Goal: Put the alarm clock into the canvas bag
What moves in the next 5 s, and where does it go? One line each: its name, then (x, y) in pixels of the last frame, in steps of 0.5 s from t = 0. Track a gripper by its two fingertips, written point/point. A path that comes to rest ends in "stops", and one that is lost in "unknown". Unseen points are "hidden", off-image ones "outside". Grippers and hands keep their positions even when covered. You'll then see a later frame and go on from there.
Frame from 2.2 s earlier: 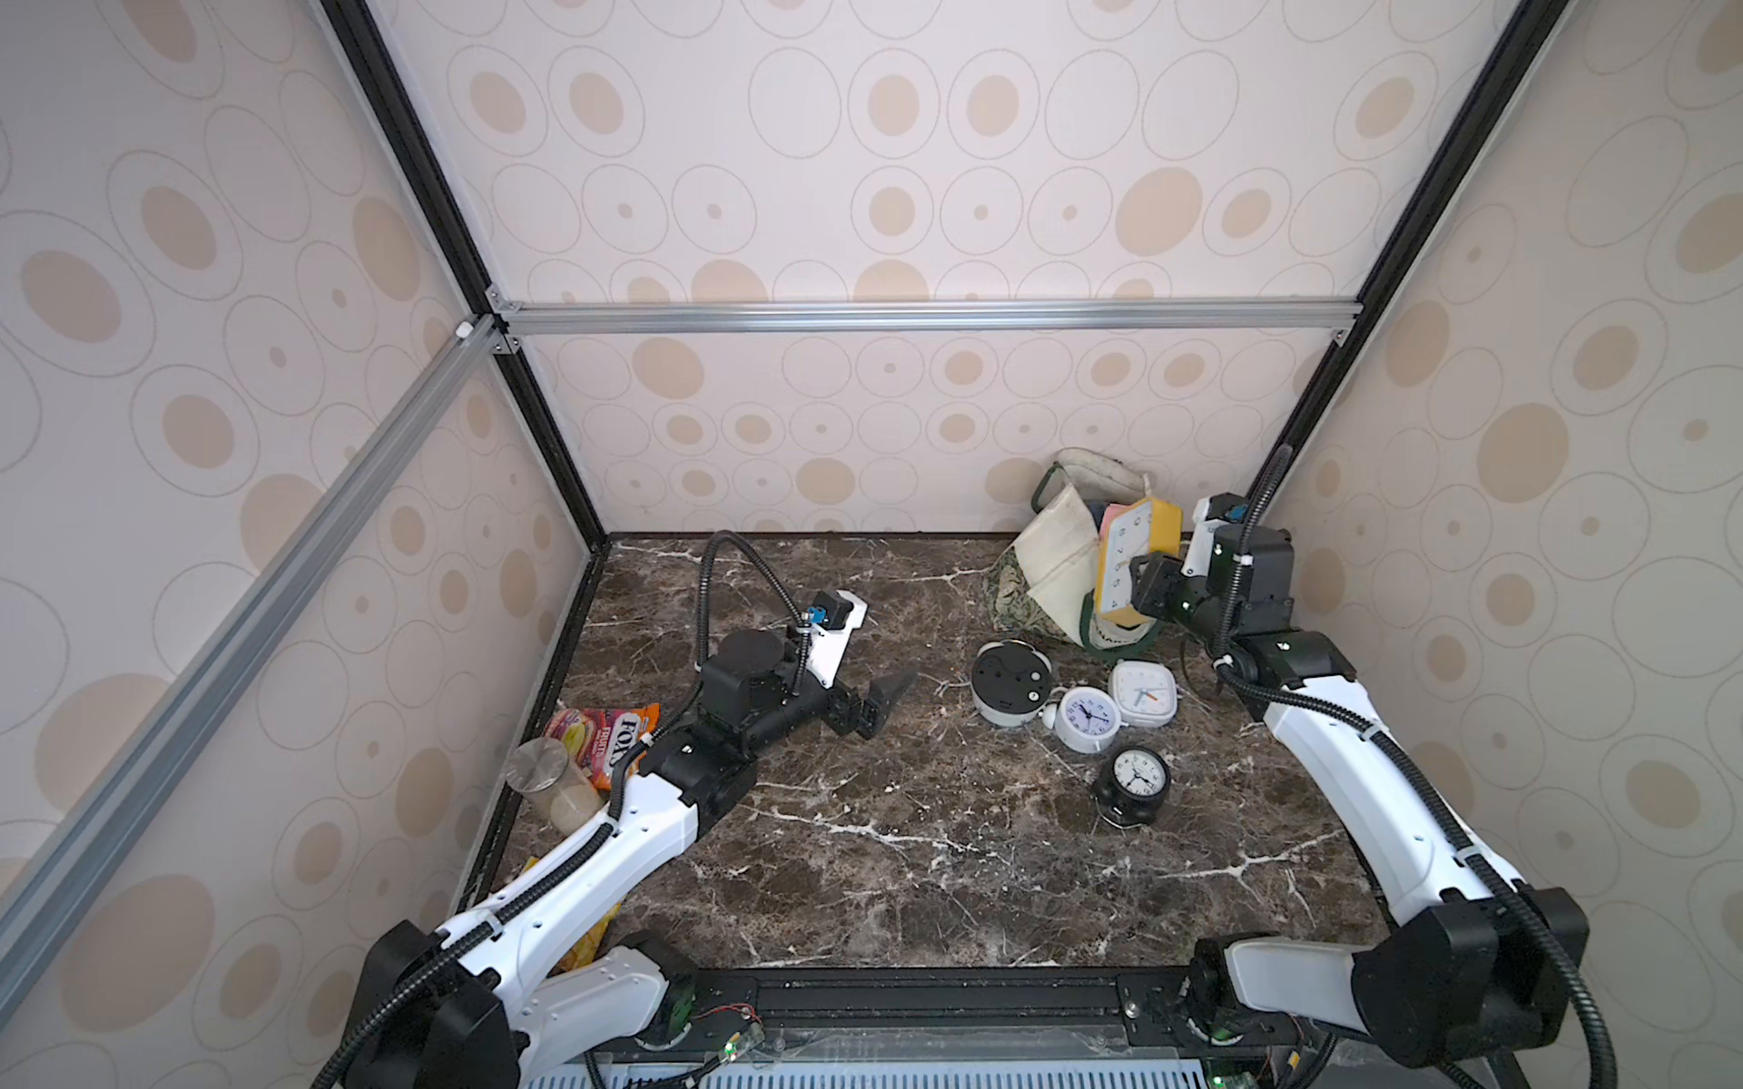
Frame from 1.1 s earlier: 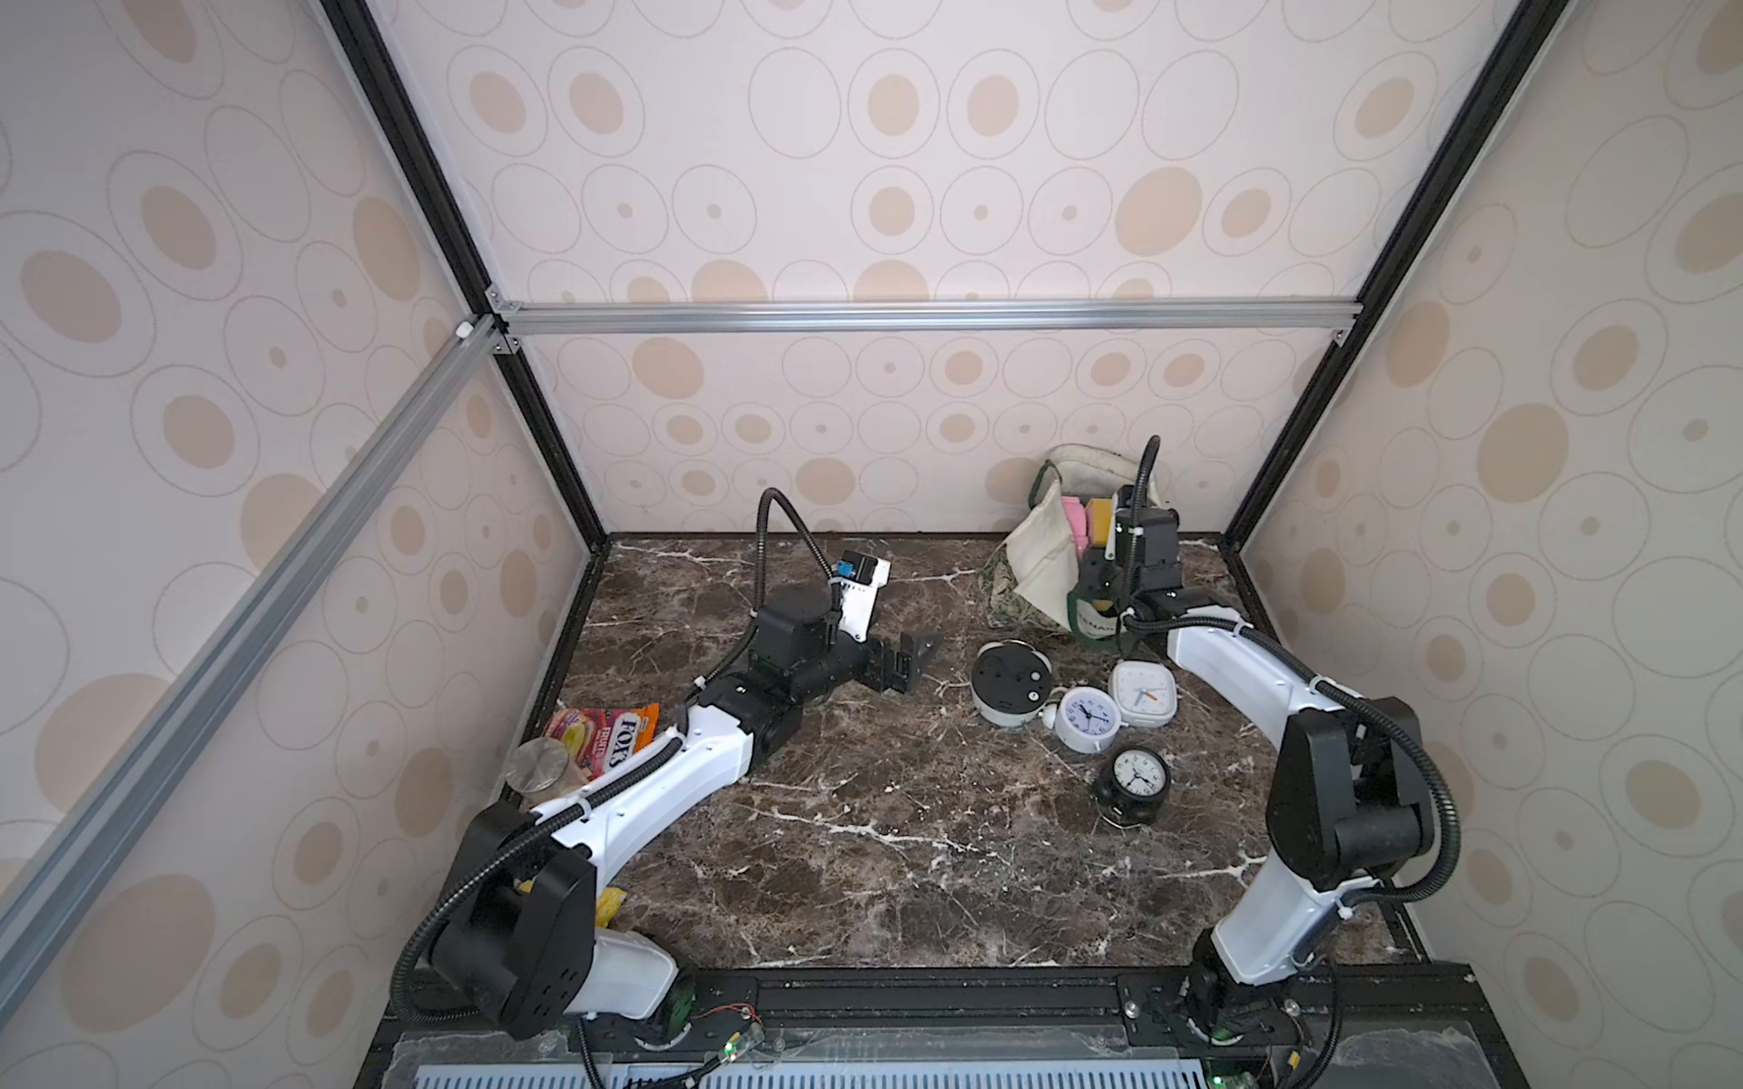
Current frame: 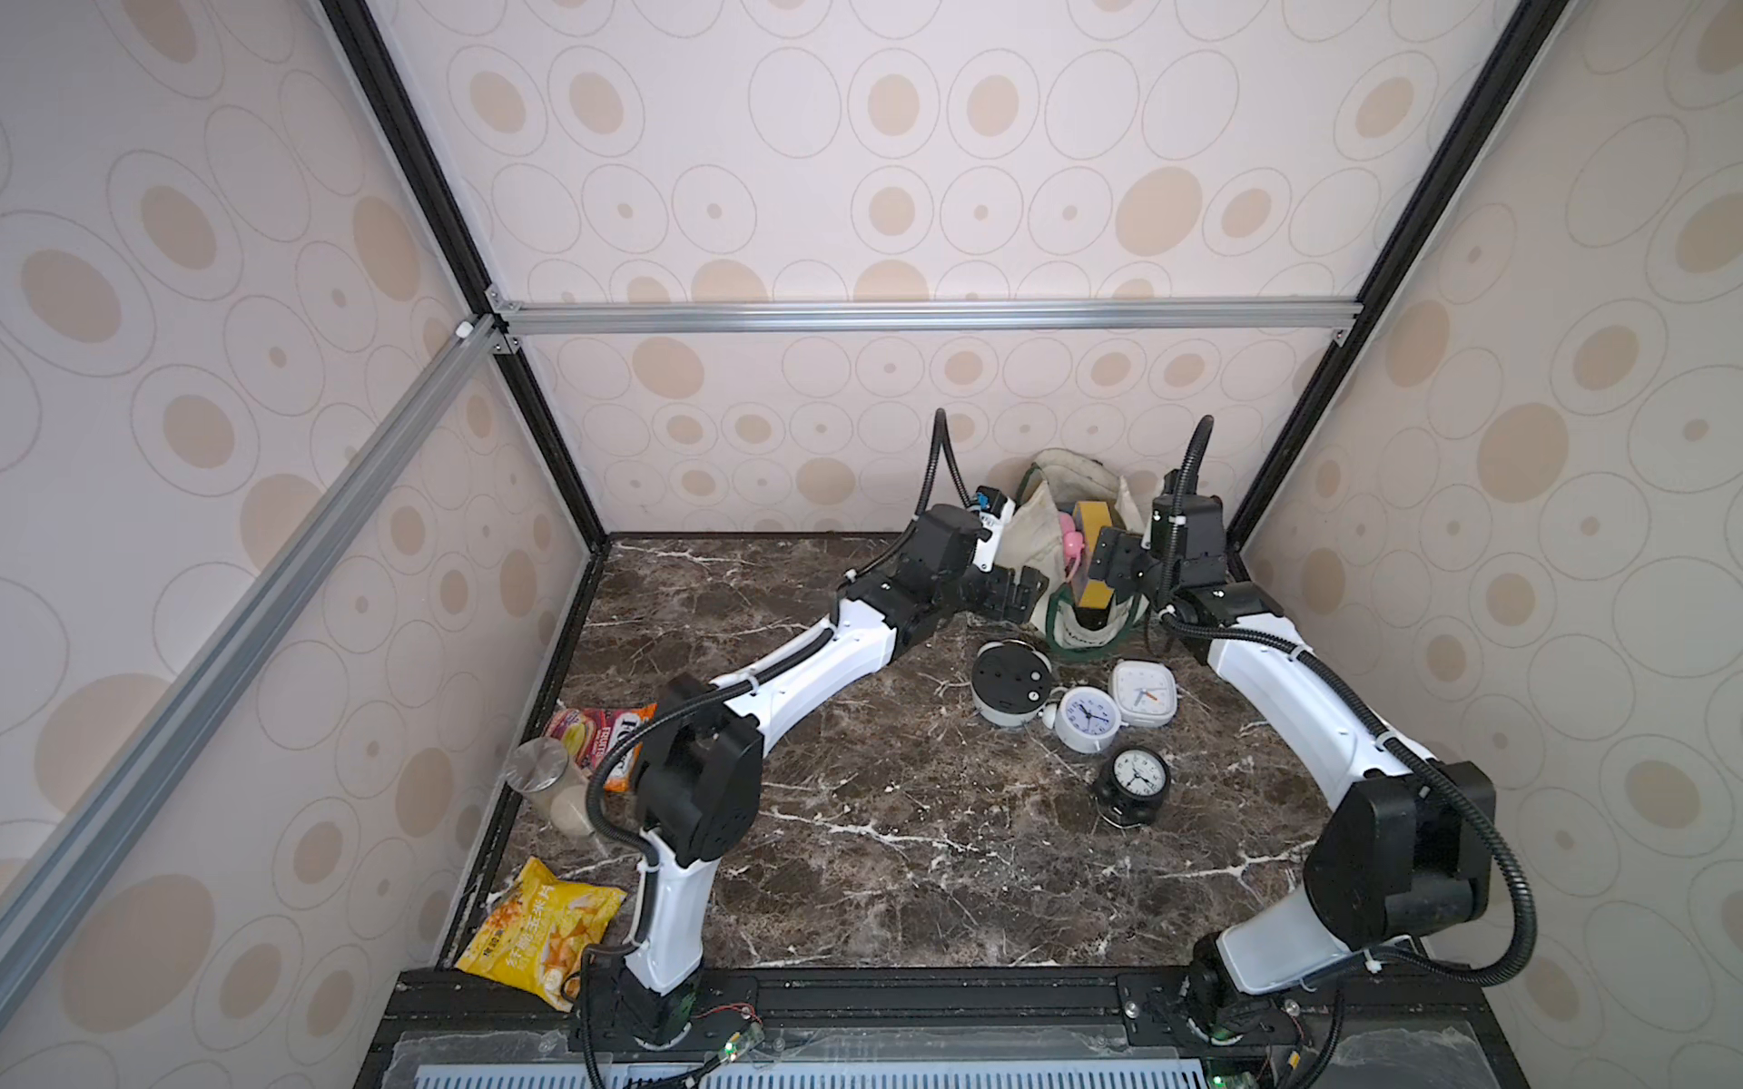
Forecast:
yellow square alarm clock: (1095, 555) (1095, 555) (1094, 555) (1089, 553) (1076, 550) (1052, 544) (982, 546) (891, 570) (852, 646) (864, 667) (868, 672)
cream canvas bag with green handles: (1068, 553) (1068, 553) (1074, 553) (1077, 553) (1073, 553) (1056, 555) (987, 564) (895, 591) (859, 660) stops
white twin-bell alarm clock with black back: (1013, 683) (1013, 683) (1013, 683) (1013, 683) (1013, 683) (1013, 683) (1008, 688) (1005, 699) (1019, 723) stops
left gripper: (1049, 574)/(1038, 607) (1060, 547)/(1051, 575) (1070, 547)/(1062, 572) (1057, 559)/(1051, 576) (1040, 564)/(1035, 574) (1009, 560)/(1004, 571) (943, 563)/(938, 574) (862, 594)/(856, 604) (817, 701)/(812, 712) (820, 689)/(815, 700) (832, 657)/(826, 667)
right gripper: (1092, 566)/(1114, 542) (1119, 575)/(1134, 542) (1136, 572)/(1146, 543) (1122, 585)/(1129, 564) (1106, 591)/(1111, 577) (1092, 583)/(1098, 571) (1033, 580)/(1037, 569) (953, 595)/(956, 584) (927, 666)/(929, 655) (926, 654)/(928, 642) (910, 619)/(913, 606)

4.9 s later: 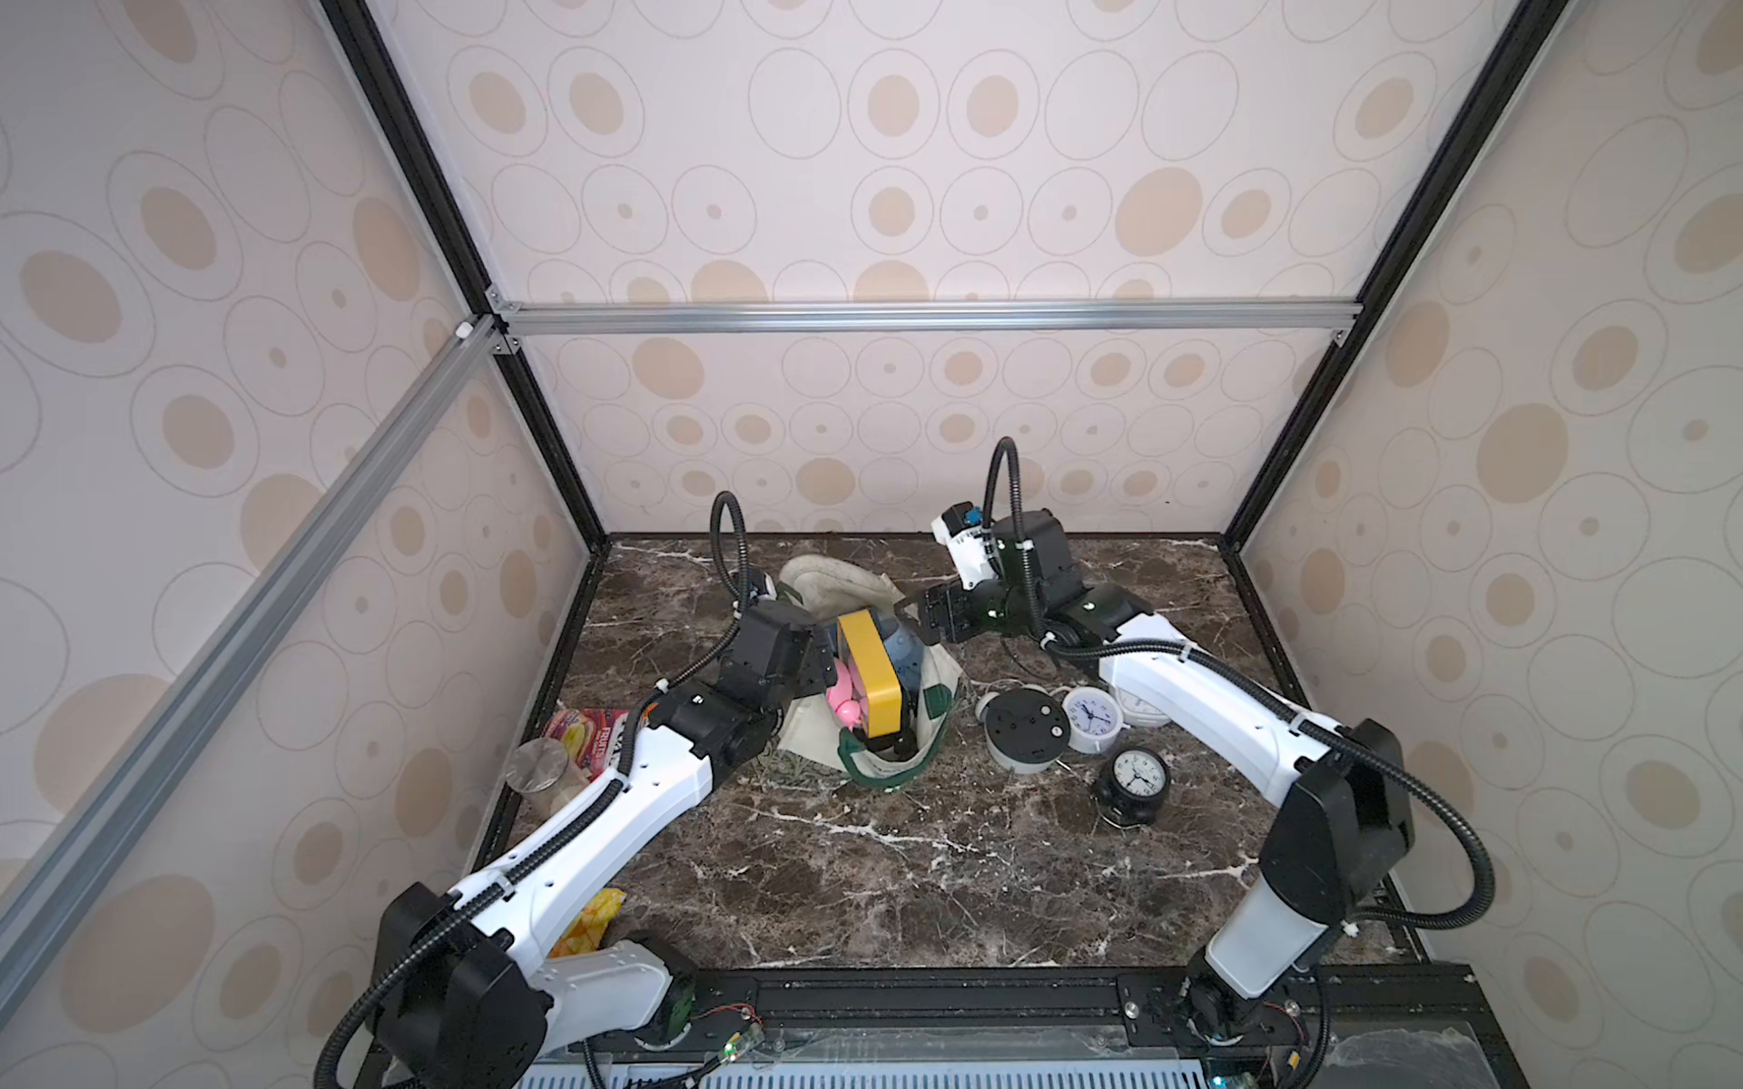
yellow square alarm clock: (869, 672) (867, 671) (855, 670) (827, 638) (807, 618) (798, 640) (785, 648) (799, 651) (823, 662) stops
cream canvas bag with green handles: (861, 672) (861, 672) (854, 669) (854, 645) (861, 627) (858, 639) (850, 651) (856, 653) stops
left gripper: (833, 656)/(828, 667) (826, 658)/(820, 669) (808, 664)/(802, 675) (778, 647)/(773, 657) (765, 624)/(762, 635) (763, 636)/(760, 647) (746, 658)/(743, 672) (752, 652)/(746, 674) (756, 634)/(749, 670) (794, 652)/(783, 692) (884, 747)/(861, 792)
right gripper: (912, 618)/(915, 604) (901, 622)/(903, 610) (898, 630)/(900, 619) (930, 615)/(933, 604) (958, 599)/(961, 589) (951, 612)/(954, 601) (951, 624)/(954, 611) (966, 625)/(968, 603) (1001, 623)/(1002, 594) (1025, 653)/(1029, 623) (1019, 698)/(1027, 668)

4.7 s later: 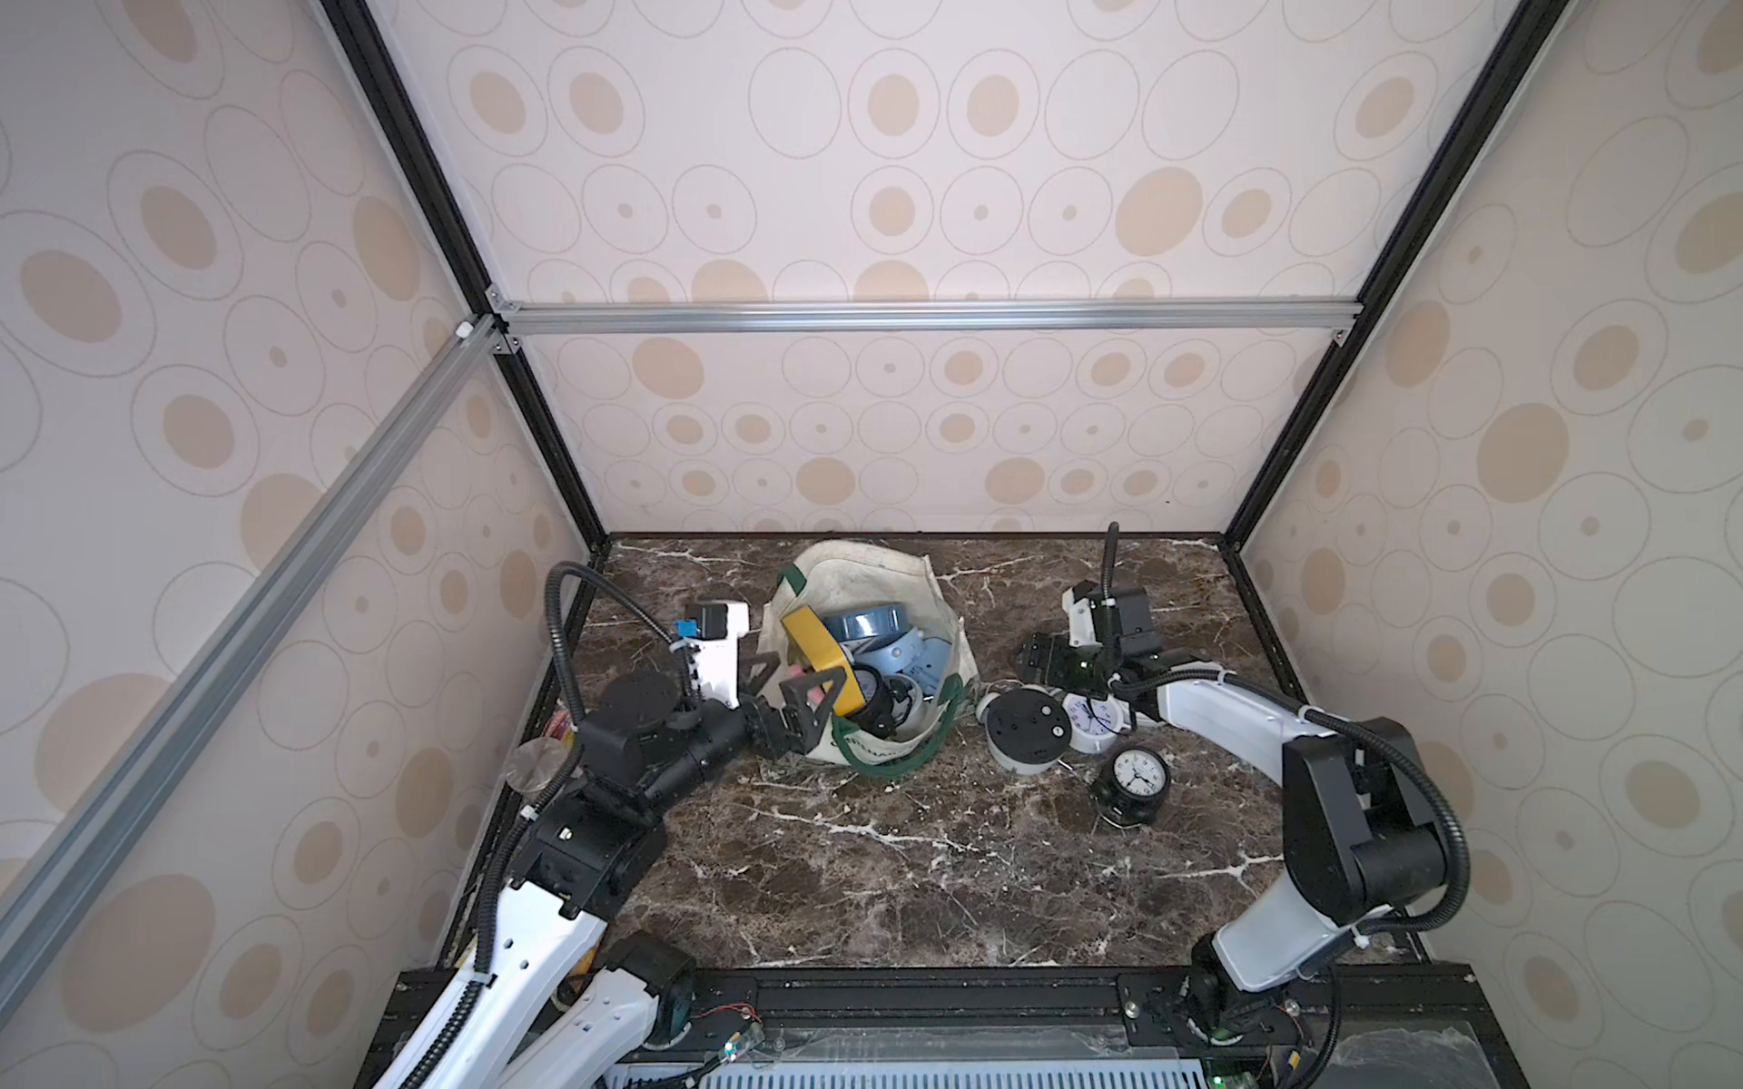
white twin-bell alarm clock with black back: (1024, 730) (1017, 736) (970, 766) (959, 780) stops
left gripper: (842, 686)/(823, 732) (912, 788)/(886, 832) (915, 837)/(886, 874) (930, 881)/(895, 923) (961, 868)/(928, 914) (991, 838)/(960, 876) (999, 810)/(969, 843) (992, 794)/(962, 831) (983, 783)/(953, 827) (965, 792)/(937, 845) (960, 833)/(931, 883)
right gripper: (1016, 670)/(1024, 640) (1020, 717)/(1029, 687) (980, 781)/(984, 756) (991, 784)/(992, 753) (993, 772)/(993, 740) (993, 766)/(991, 733) (986, 763)/(982, 731) (980, 762)/(975, 729) (980, 760)/(975, 728) (982, 752)/(979, 720) (1000, 747)/(999, 716)

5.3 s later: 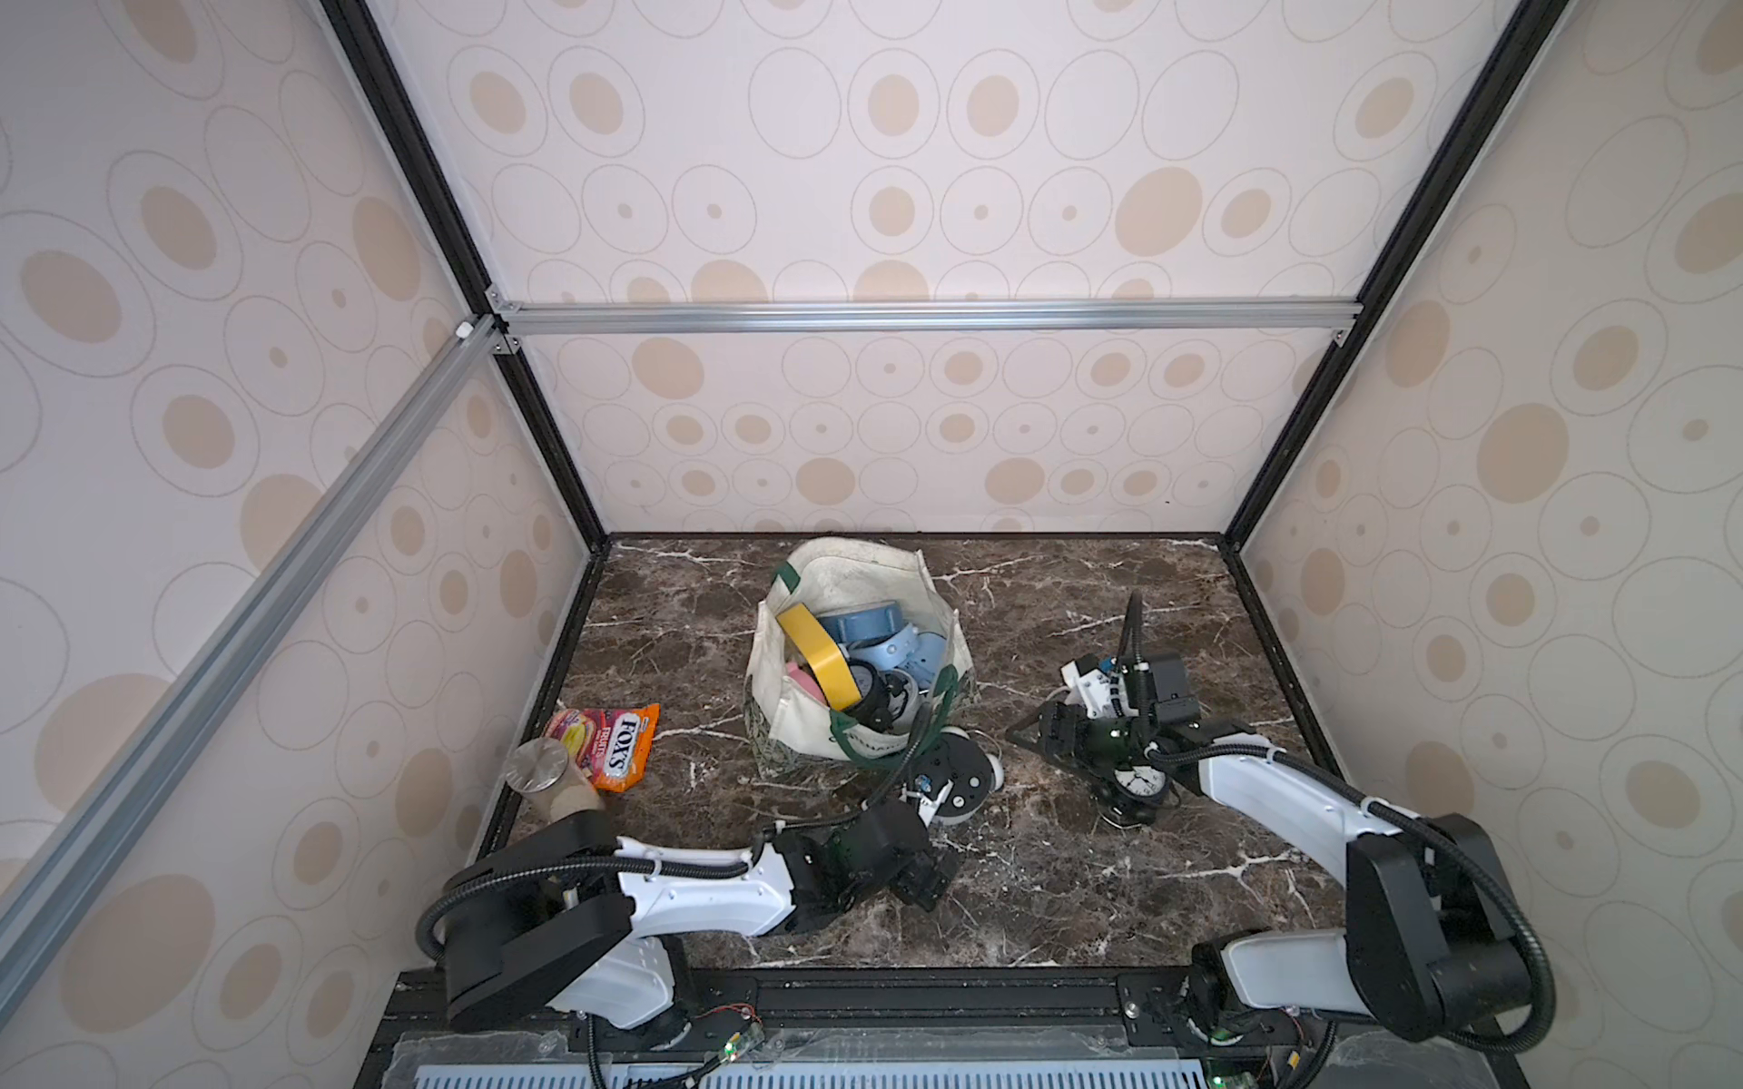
left gripper: (961, 858)/(931, 904) (976, 821)/(943, 878) (967, 805)/(934, 864) (956, 809)/(924, 864) (948, 819)/(915, 871) (940, 814)/(907, 863) (936, 828)/(903, 874) (932, 841)/(899, 884) (928, 849)/(895, 890) (923, 836)/(889, 875) (919, 822)/(883, 861)
right gripper: (1013, 746)/(1013, 716) (985, 747)/(982, 714) (973, 743)/(966, 712) (967, 744)/(959, 714) (959, 749)/(950, 719) (959, 749)/(950, 719) (967, 755)/(960, 725) (976, 762)/(970, 730) stops

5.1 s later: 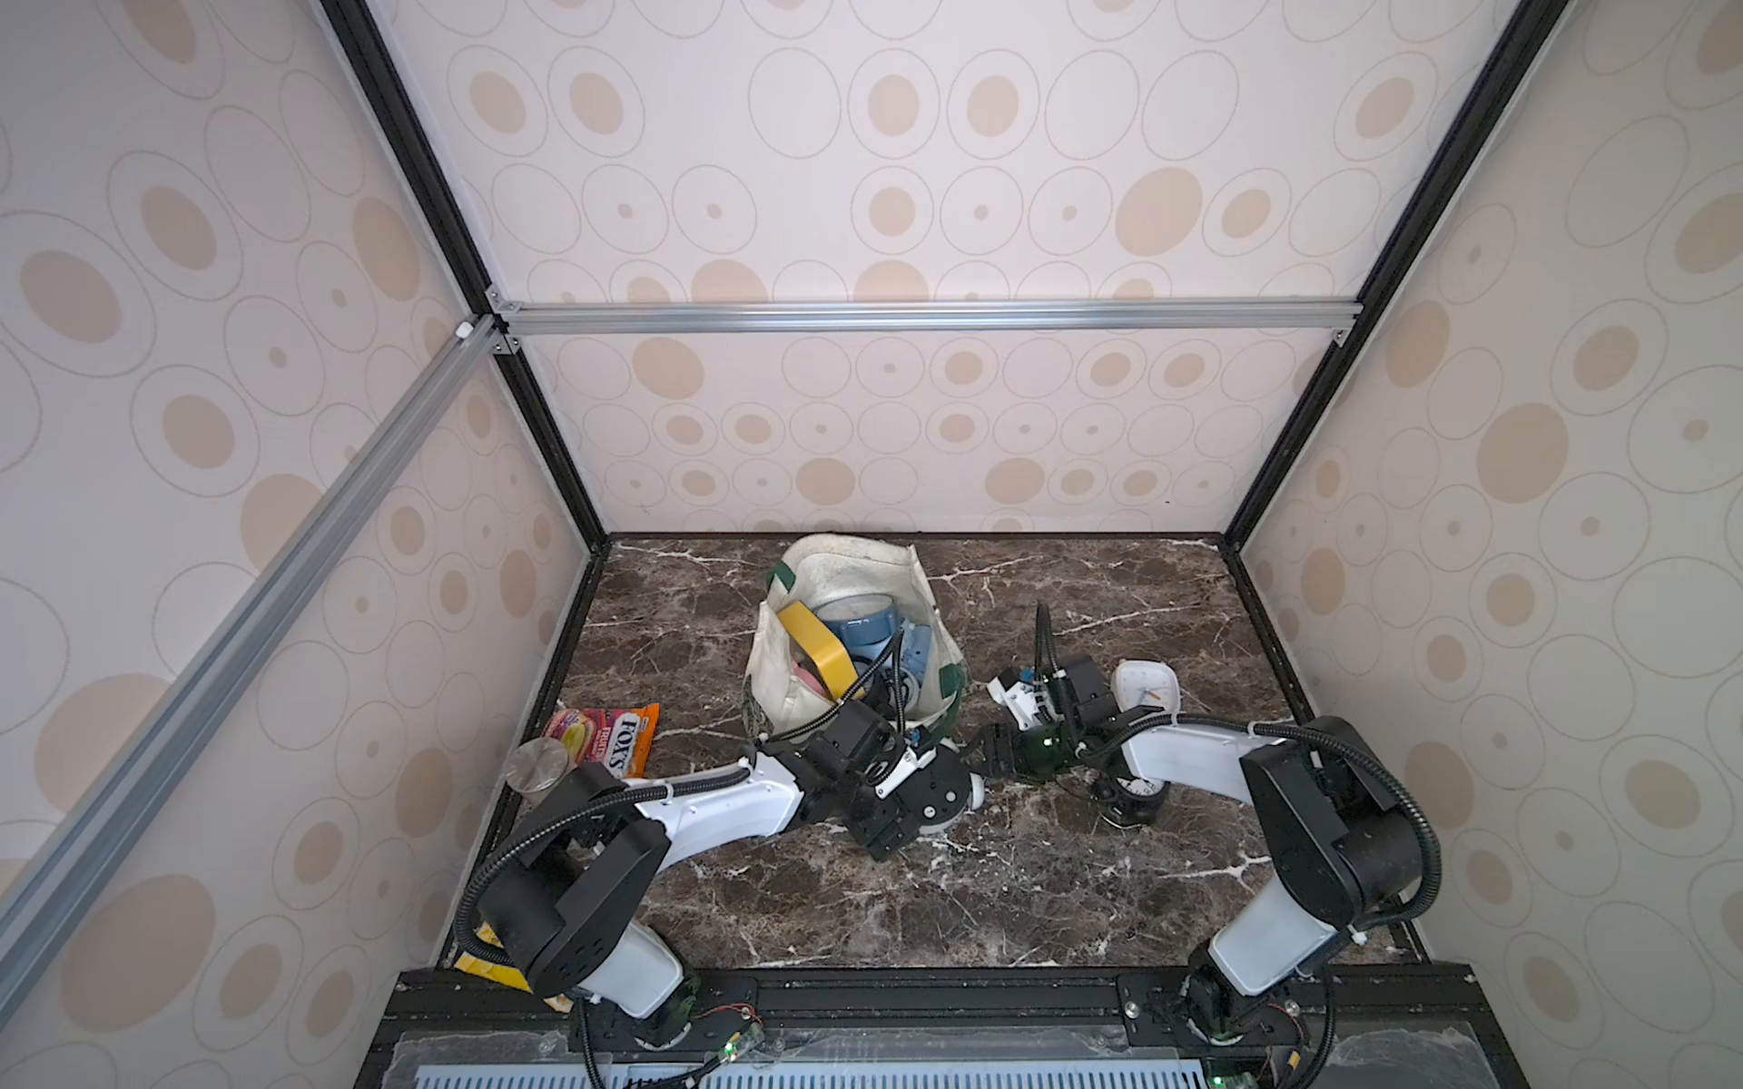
left gripper: (918, 819)/(882, 858) (926, 822)/(882, 860) (936, 822)/(896, 859) (938, 822)/(901, 858) (935, 821)/(900, 858) (927, 812)/(896, 854) (927, 861)/(893, 907) (935, 885)/(900, 929) (941, 878)/(904, 922) (944, 867)/(907, 910) (938, 858)/(904, 899)
right gripper: (967, 770)/(961, 738) (970, 770)/(964, 738) (975, 767)/(969, 736) (982, 757)/(979, 727) (982, 751)/(981, 721) (963, 761)/(959, 731) (965, 775)/(962, 745) (997, 829)/(992, 799) (1000, 821)/(995, 794) (992, 799)/(990, 776) (996, 788)/(995, 772)

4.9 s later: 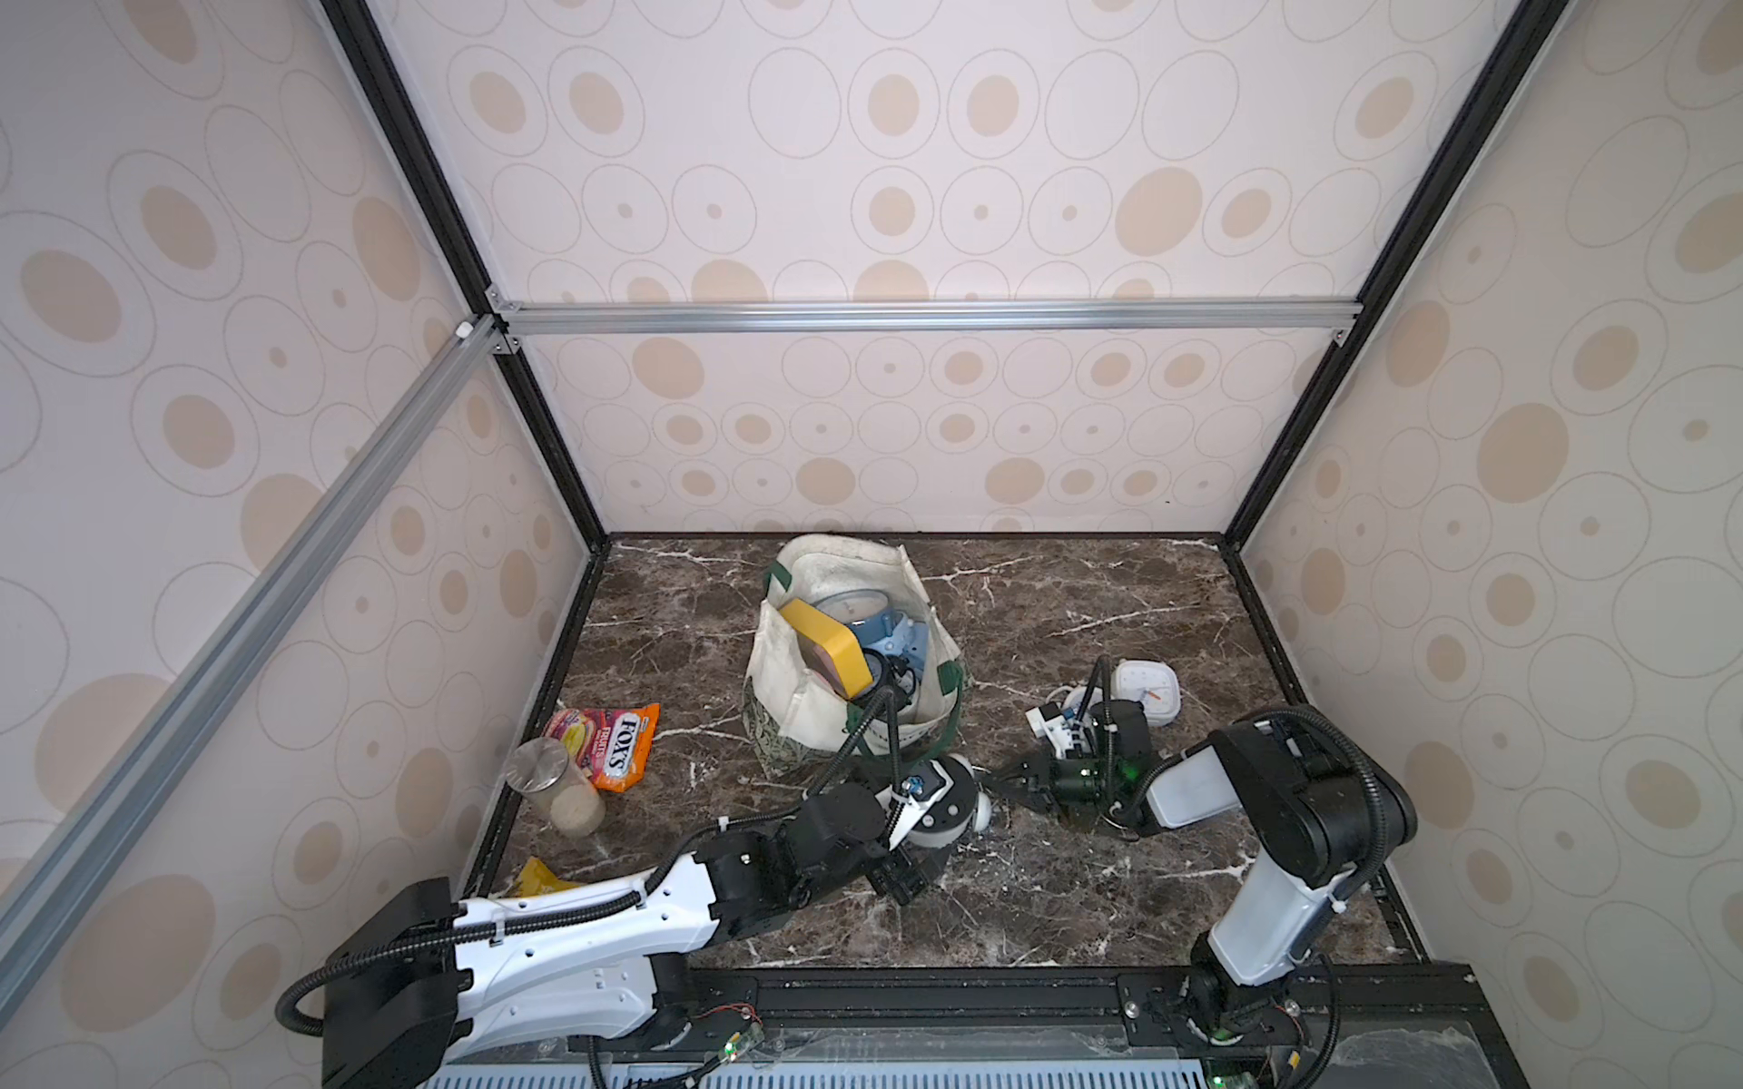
white twin-bell alarm clock with black back: (940, 803) (980, 776) (1089, 721) (1003, 667) (916, 613) (902, 605) (903, 610) (898, 622) (893, 635) stops
left gripper: (942, 863)/(907, 904) (920, 839)/(890, 879) (910, 806)/(885, 847) (884, 792)/(859, 831) (858, 779)/(833, 815) (855, 776)/(829, 813) (857, 775)/(831, 813) (854, 770)/(832, 806) (851, 764)/(833, 800) (875, 774)/(856, 811) (939, 810)/(911, 852)
right gripper: (986, 792)/(983, 776) (1038, 773)/(1040, 757) (1111, 719)/(1114, 700) (1018, 663)/(1021, 644) (925, 607)/(928, 588) (910, 602)/(911, 582) (909, 609)/(909, 587) (893, 620)/(892, 593) (878, 630)/(875, 599) (962, 652)/(961, 619) (1099, 718)/(1105, 683)

